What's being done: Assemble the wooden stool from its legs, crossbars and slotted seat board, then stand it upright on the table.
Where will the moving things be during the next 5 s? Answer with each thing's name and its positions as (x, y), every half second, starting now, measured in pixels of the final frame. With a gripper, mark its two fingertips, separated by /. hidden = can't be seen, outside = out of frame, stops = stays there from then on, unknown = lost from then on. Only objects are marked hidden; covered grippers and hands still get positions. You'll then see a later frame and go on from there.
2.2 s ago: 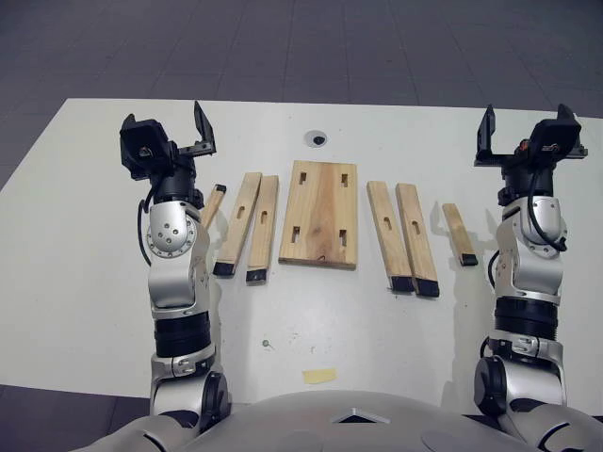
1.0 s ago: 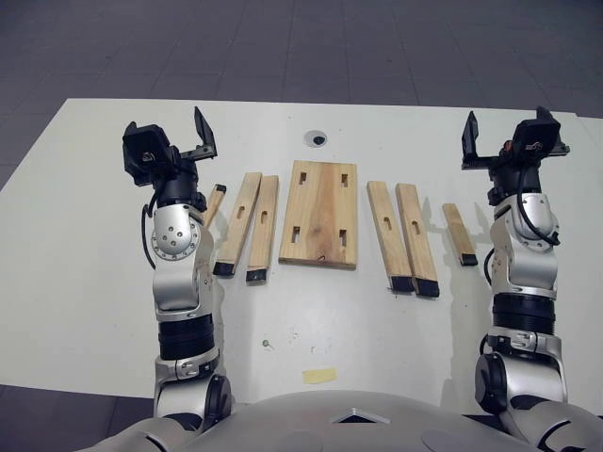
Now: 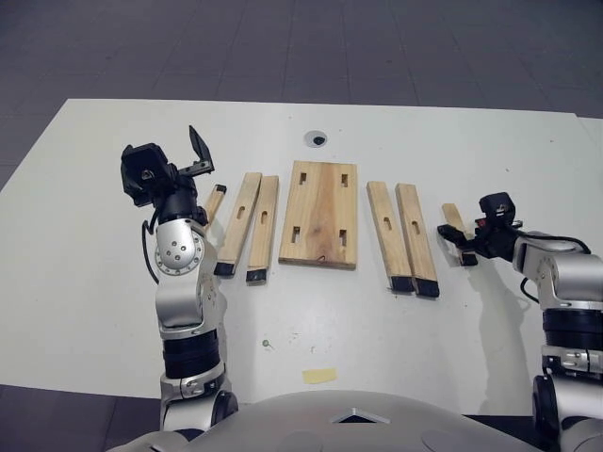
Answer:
short wooden crossbar with one black end: (459, 234) (458, 233) (456, 212) (446, 132) (384, 131) (357, 136) (355, 143) (308, 143) (250, 141) (225, 155) (222, 179)
left gripper: (129, 144)/(190, 125) (131, 143)/(191, 123) (147, 138)/(204, 118) (227, 121)/(274, 105) (338, 91)/(375, 77) (355, 95)/(380, 87) (353, 102)/(369, 99) (300, 106)/(314, 103) (234, 110)/(246, 106) (206, 129)/(219, 125) (204, 158)/(217, 154)
right gripper: (438, 228)/(481, 213) (443, 225)/(464, 218) (442, 206)/(459, 198) (435, 128)/(453, 116) (372, 130)/(391, 114) (347, 139)/(367, 120) (344, 143)/(362, 126) (388, 132)/(420, 116) (443, 118)/(492, 102) (463, 107)/(520, 99) (462, 98)/(518, 104)

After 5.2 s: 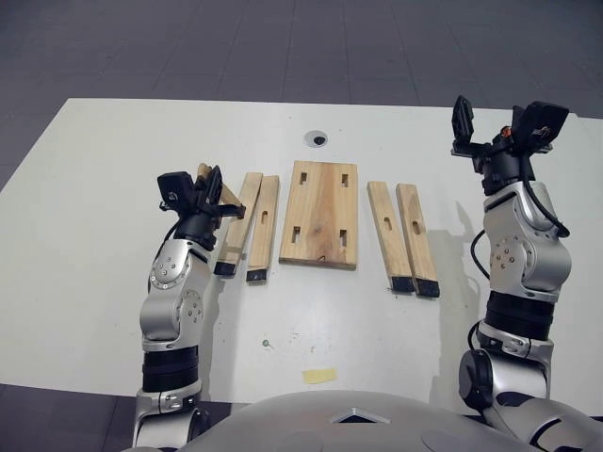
slotted wooden leg with black tip: (238, 223) (236, 222) (235, 219) (234, 219) (231, 218) (229, 217) (228, 218) (231, 216) stops
left gripper: (204, 169)/(217, 166) (207, 170)/(222, 167) (211, 168)/(226, 164) (209, 169)/(223, 166) (196, 155)/(226, 158) (182, 142)/(228, 151) (120, 54)/(190, 56) (158, 109)/(216, 112) (157, 77)/(220, 84) (155, 45)/(224, 56) (145, 31)/(220, 43)
right gripper: (461, 95)/(517, 105) (453, 94)/(509, 102) (437, 86)/(496, 90) (434, 79)/(493, 84) (434, 78)/(493, 82) (433, 76)/(493, 80) (430, 77)/(489, 80) (425, 74)/(483, 76) (422, 76)/(480, 78) (419, 78)/(477, 80) (419, 80)/(476, 82)

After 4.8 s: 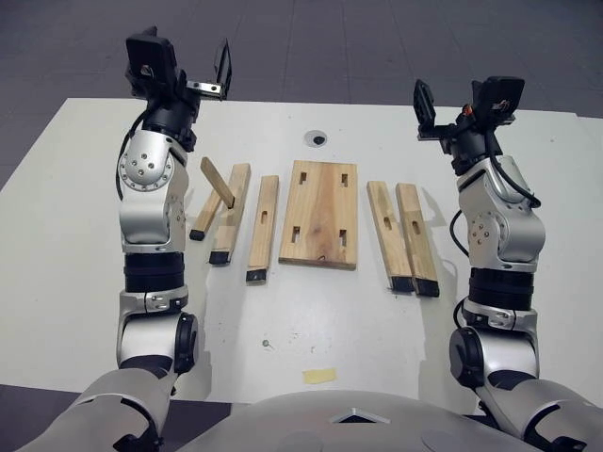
short wooden crossbar with one black end: (218, 182) (218, 182) (218, 182) (218, 182) (218, 182) (218, 182) (215, 180) (242, 137) (275, 95) (294, 99) (291, 99)
slotted wooden leg with black tip: (231, 213) (231, 213) (231, 213) (231, 213) (231, 213) (231, 213) (228, 211) (257, 163) (290, 116) (304, 117) (305, 118)
left gripper: (154, 26)/(226, 39) (131, 38)/(211, 50) (143, 106)/(221, 115) (195, 229)/(258, 229) (193, 227)/(252, 227) (191, 225)/(247, 225) (209, 227)/(237, 227) (233, 189)/(259, 194) (256, 151)/(286, 163) (270, 152)/(299, 165) (270, 153)/(300, 167)
right gripper: (417, 79)/(475, 81) (422, 82)/(478, 84) (427, 89)/(483, 91) (432, 98)/(488, 102) (428, 98)/(483, 101) (424, 96)/(480, 99) (423, 88)/(478, 92) (372, 70)/(408, 90) (320, 51)/(336, 86) (313, 46)/(326, 73) (312, 53)/(322, 69)

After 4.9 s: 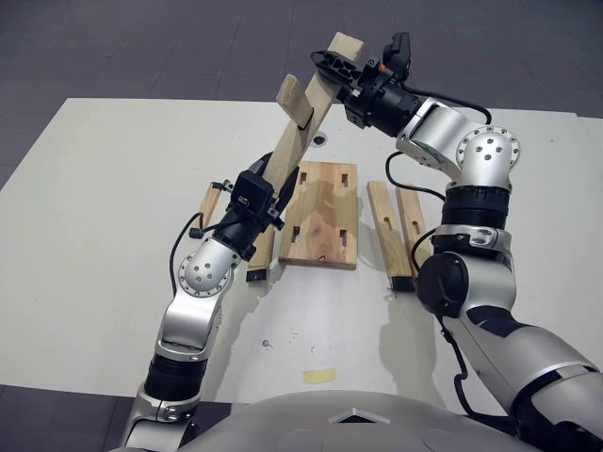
short wooden crossbar with one black end: (295, 101) (277, 91) (298, 89) (365, 109) (364, 158) (368, 170) (363, 168) (367, 164) (378, 156) (374, 160) (360, 173)
slotted wooden leg with black tip: (304, 120) (308, 113) (338, 100) (409, 122) (401, 176) (407, 182) (406, 169) (410, 167) (417, 167) (414, 165) (405, 166)
left gripper: (270, 153)/(300, 167) (269, 151)/(301, 167) (247, 156)/(295, 180) (147, 160)/(205, 152) (130, 134)/(187, 111) (150, 131)/(206, 112) (158, 126)/(215, 108) (164, 121)/(222, 105) (171, 115)/(230, 102) (173, 112)/(232, 99) (172, 110)/(232, 97)
right gripper: (311, 55)/(321, 71) (316, 48)/(325, 62) (351, 36)/(364, 47) (430, 65)/(449, 71) (423, 128)/(442, 132) (426, 136)/(445, 139) (423, 119)/(443, 125) (431, 119)/(450, 127) (445, 120)/(463, 129) (438, 119)/(458, 129) (418, 122)/(441, 132)

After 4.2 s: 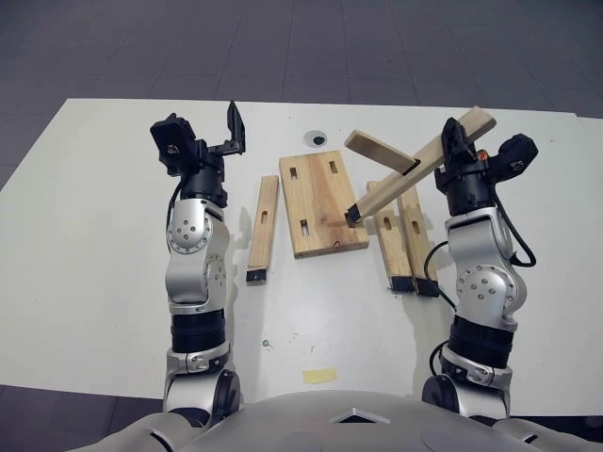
short wooden crossbar with one black end: (383, 153) (369, 165) (355, 178) (341, 190) (350, 190) (347, 183) stops
slotted wooden leg with black tip: (419, 165) (410, 166) (401, 167) (392, 168) (398, 170) (395, 163) (401, 163) stops
left gripper: (173, 113)/(232, 100) (173, 111)/(232, 98) (172, 110)/(232, 96) (171, 108)/(232, 94) (172, 114)/(233, 99) (180, 116)/(237, 102) (188, 114)/(247, 102) (201, 114)/(259, 104) (188, 122)/(246, 111) (168, 133)/(227, 118) (148, 144)/(207, 126)
right gripper: (450, 118)/(467, 128) (430, 121)/(451, 130) (410, 123)/(435, 132) (389, 126)/(418, 135) (398, 133)/(426, 139) (395, 124)/(424, 132) (386, 147)/(417, 151) (395, 113)/(443, 117) (400, 146)/(446, 145) (405, 196)/(444, 188) (410, 246)/(441, 231)

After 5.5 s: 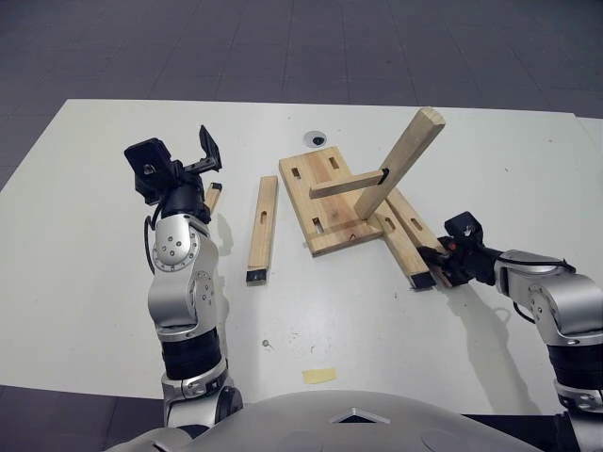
short wooden crossbar with one black end: (350, 184) (350, 184) (350, 184) (350, 184) (350, 184) (350, 184) (350, 184) (350, 184) (350, 184) (325, 173) (305, 168)
slotted wooden leg with black tip: (399, 164) (399, 164) (399, 164) (399, 164) (399, 164) (399, 164) (399, 164) (399, 164) (399, 164) (376, 162) (357, 160)
slotted wooden seat board: (329, 201) (329, 201) (329, 201) (329, 201) (329, 201) (329, 201) (329, 201) (329, 201) (329, 201) (318, 192) (308, 186)
slotted wooden leg with black tip: (424, 234) (481, 143) (440, 38) (361, 75) (329, 92) (327, 97) (326, 106) (324, 105) (310, 103) (252, 93) (156, 70)
left gripper: (143, 143)/(202, 124) (138, 146)/(196, 129) (226, 0)/(283, 0) (278, 9)/(324, 0) (296, 24)/(328, 13) (293, 40)/(312, 32) (293, 53)/(311, 46) (290, 52)/(308, 45) (276, 52)/(292, 45) (221, 46)/(233, 37) (114, 23)/(120, 8)
right gripper: (417, 249)/(439, 237) (471, 167)/(501, 162) (418, 59)/(462, 33) (366, 125)/(398, 96) (346, 151)/(373, 119) (348, 151)/(374, 119) (346, 155)/(371, 125) (346, 157)/(370, 123) (360, 174)/(390, 116) (386, 156)/(433, 115) (394, 151)/(447, 129)

